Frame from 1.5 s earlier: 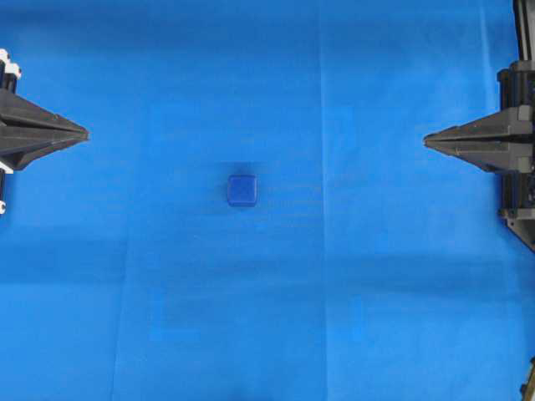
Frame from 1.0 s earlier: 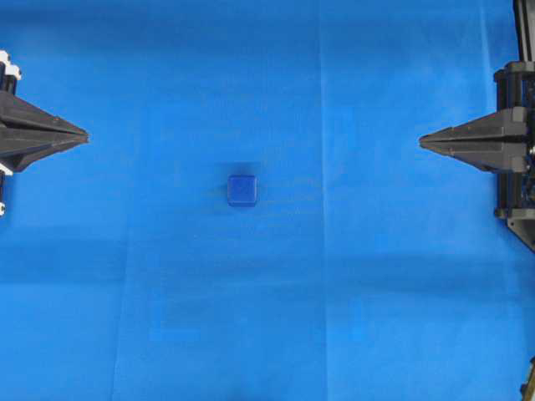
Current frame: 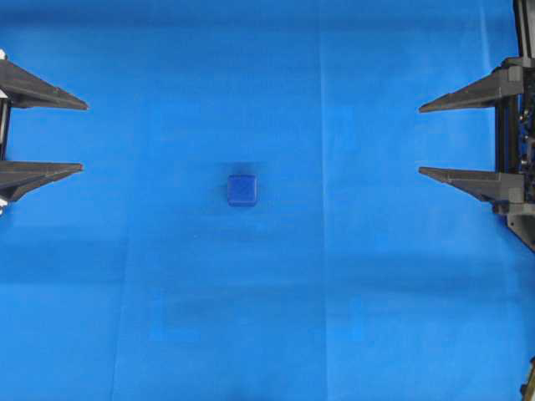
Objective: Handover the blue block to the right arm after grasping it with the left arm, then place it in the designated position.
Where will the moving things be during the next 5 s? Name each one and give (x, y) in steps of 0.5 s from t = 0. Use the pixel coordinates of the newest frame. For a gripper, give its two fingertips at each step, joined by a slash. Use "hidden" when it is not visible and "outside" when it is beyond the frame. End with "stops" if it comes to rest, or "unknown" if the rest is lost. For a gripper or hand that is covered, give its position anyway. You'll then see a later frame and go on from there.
left gripper: (88, 107)/(83, 168) (146, 115)/(143, 175) (205, 124)/(203, 181) (263, 132)/(263, 188) (254, 137)/(253, 192) (244, 143)/(244, 196) (237, 147)/(236, 200) (237, 147)/(236, 200) (239, 153)/(240, 203) (243, 161)/(244, 208) (245, 167)/(248, 212)
right gripper: (419, 109)/(419, 170) (418, 109)/(418, 169) (417, 109)/(417, 169) (415, 109)/(415, 169) (414, 109)/(414, 169) (412, 110)/(412, 169) (410, 110)/(410, 170) (410, 110)/(410, 170) (408, 111)/(408, 170) (405, 113)/(405, 171) (403, 114)/(403, 172)

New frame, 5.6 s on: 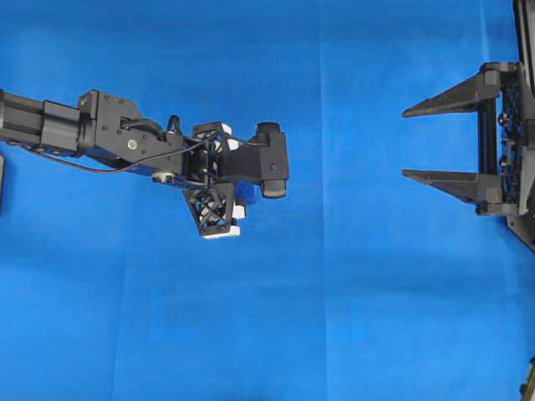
blue block: (242, 190) (233, 193) (234, 184) (229, 169) (220, 159) (219, 158) (221, 157) (227, 152) (217, 140) (212, 135) (211, 134)
left gripper: (242, 169)/(245, 209) (233, 176)/(235, 207) (235, 168)/(237, 201) (232, 149)/(234, 189) (226, 138)/(226, 181) (225, 137)/(226, 181) (226, 136)/(228, 180) (230, 129)/(239, 178) (224, 117)/(233, 170) (222, 114)/(229, 166) (222, 114)/(228, 165)

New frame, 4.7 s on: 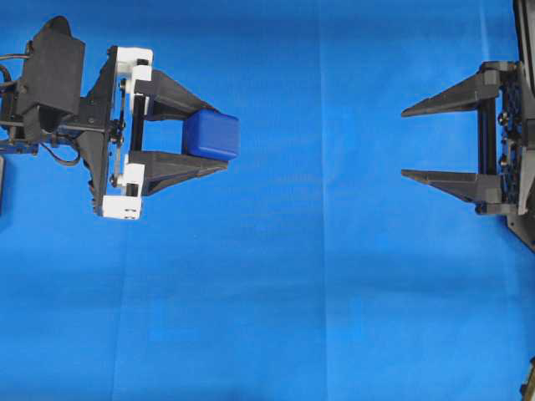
right gripper: (400, 114)/(400, 173) (407, 101)/(402, 159) (425, 110)/(411, 145) (426, 115)/(411, 143) (426, 120)/(411, 142) (425, 121)/(410, 142) (421, 122)/(407, 143) (384, 124)/(378, 145) (314, 123)/(319, 144) (229, 125)/(243, 146) (183, 125)/(205, 146)

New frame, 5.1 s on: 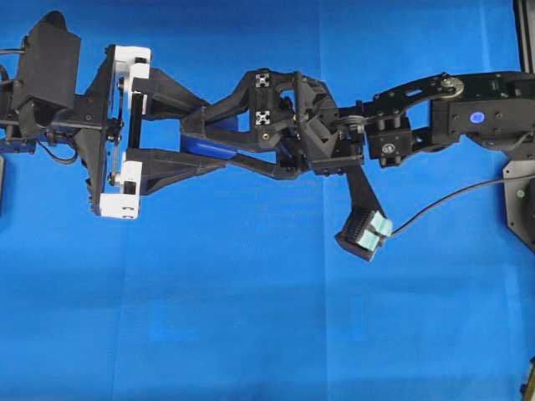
blue block: (209, 134) (208, 131) (208, 130) (230, 127) (268, 122) (292, 121) (291, 124) (294, 126) (299, 122) (301, 120) (303, 121)
left gripper: (220, 112)/(227, 165) (220, 110)/(227, 162) (220, 109)/(225, 170) (212, 108)/(214, 176) (199, 108)/(198, 173) (190, 108)/(186, 171) stops
right gripper: (180, 125)/(203, 146) (179, 124)/(202, 145) (179, 122)/(202, 144) (201, 116)/(224, 142) (241, 110)/(260, 138) (266, 106)/(283, 137) (266, 102)/(280, 147) (272, 96)/(279, 156) (279, 93)/(281, 154) (282, 92)/(283, 152) (284, 92)/(284, 152)

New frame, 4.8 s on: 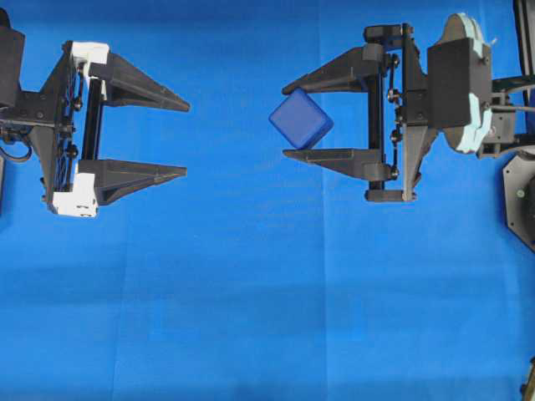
blue block: (301, 120) (307, 122) (320, 131) (327, 137) (329, 139) (298, 153) (263, 168) (242, 177) (234, 180) (233, 177) hidden
right gripper: (282, 91)/(283, 152) (289, 94)/(288, 153) (305, 105)/(301, 161) (313, 111)/(308, 165) (315, 113)/(309, 166) (288, 129)/(283, 179) (256, 147)/(252, 192) (239, 158)/(232, 200) (235, 160)/(225, 201) (235, 156)/(225, 199) (234, 153)/(226, 200)

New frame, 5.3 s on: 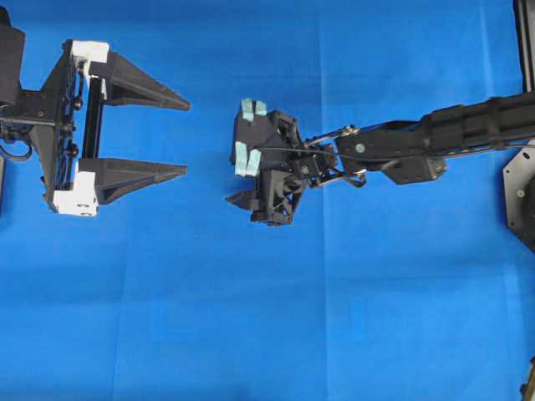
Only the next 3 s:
right gripper: (233, 152)/(225, 199) (265, 123)/(256, 172) (296, 95)/(287, 145) (328, 83)/(318, 136) (359, 72)/(348, 127) (347, 74)/(343, 135) (340, 77)/(339, 139)

